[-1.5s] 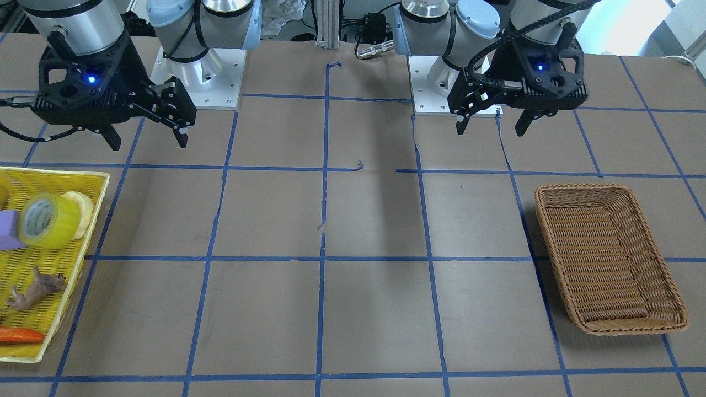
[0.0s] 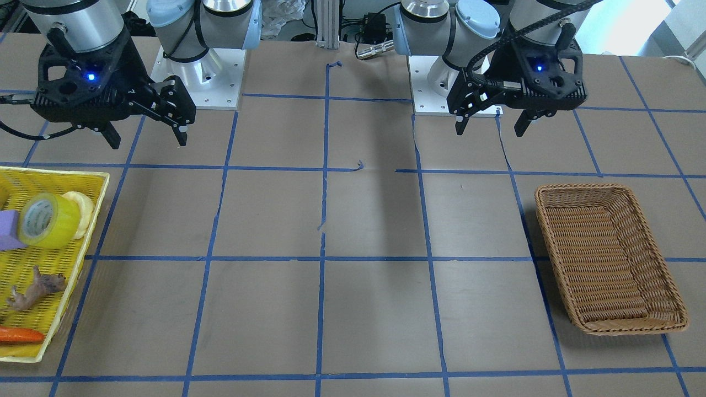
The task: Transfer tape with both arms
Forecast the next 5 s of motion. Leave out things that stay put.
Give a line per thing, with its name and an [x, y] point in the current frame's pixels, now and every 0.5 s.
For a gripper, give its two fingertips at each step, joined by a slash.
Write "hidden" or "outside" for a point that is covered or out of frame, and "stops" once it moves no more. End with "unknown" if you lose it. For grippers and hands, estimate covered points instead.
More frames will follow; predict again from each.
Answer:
yellow tape roll: [50, 221] [50, 221] [50, 221] [50, 221] [50, 221] [50, 221] [50, 221] [50, 221] [50, 221] [61, 224] [88, 233]
robot's right gripper: [182, 141]/[121, 144] [182, 141]/[121, 144] [182, 142]/[121, 144] [183, 143]/[122, 146] [180, 144]/[120, 146] [156, 146]/[94, 147] [43, 153]/outside [20, 188]/outside [63, 192]/[30, 214] [75, 198]/[60, 209] [44, 209]/[35, 214]

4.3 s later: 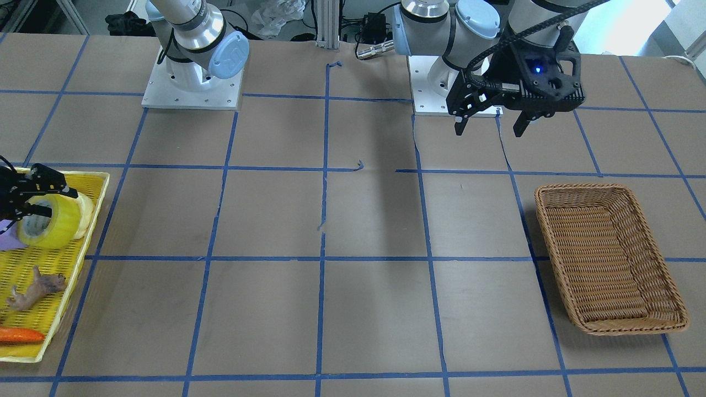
yellow tape roll: [50, 221] [77, 229] [104, 238] [150, 244] [258, 241] [315, 255] [324, 289] [324, 295] stops
robot's left gripper: [513, 134]/[459, 133] [512, 135]/[459, 134] [512, 134]/[459, 133] [512, 134]/[459, 133] [513, 134]/[459, 133] [513, 135]/[460, 134] [515, 135]/[462, 134] [523, 130]/[468, 129] [525, 140]/[469, 139] [508, 199]/[453, 195] [455, 274]/[404, 268]
robot's right gripper: [76, 193]/[50, 212] [60, 205]/[52, 210] [55, 215]/[44, 219] [194, 233]/[183, 234] [314, 239]/[304, 238] [345, 240]/[336, 239] [351, 284]/[342, 284] [350, 302]/[334, 301] [326, 263]/[279, 261] [255, 175]/[197, 176] [222, 146]/[161, 150]

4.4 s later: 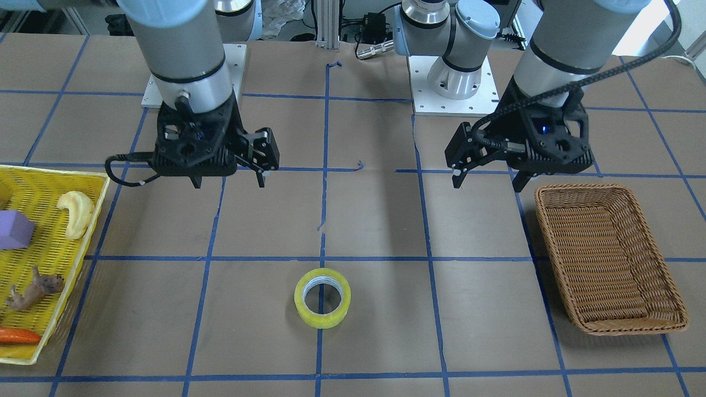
yellow tape roll: [322, 298] [322, 298] [322, 298] [322, 298] [324, 298] [352, 300] [401, 304] [492, 291] [587, 276] [613, 272] [607, 274]
robot's left gripper: [512, 186]/[457, 183] [462, 266]/[411, 260] [402, 310]/[355, 310] [372, 304]/[329, 308] [364, 297]/[336, 301] [360, 301]/[351, 303] [468, 298]/[458, 299] [590, 273]/[581, 274] [641, 272]/[632, 271] [634, 276]/[625, 275] [652, 273]/[616, 270]
robot's right gripper: [261, 186]/[204, 186] [224, 147]/[163, 150] stops

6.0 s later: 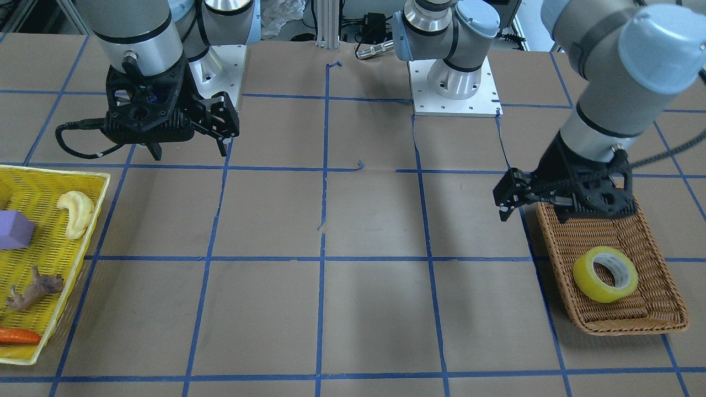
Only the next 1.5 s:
robot's left gripper: [559, 221]/[507, 219] [541, 160]/[484, 159] [541, 150]/[484, 149] [539, 150]/[483, 148]

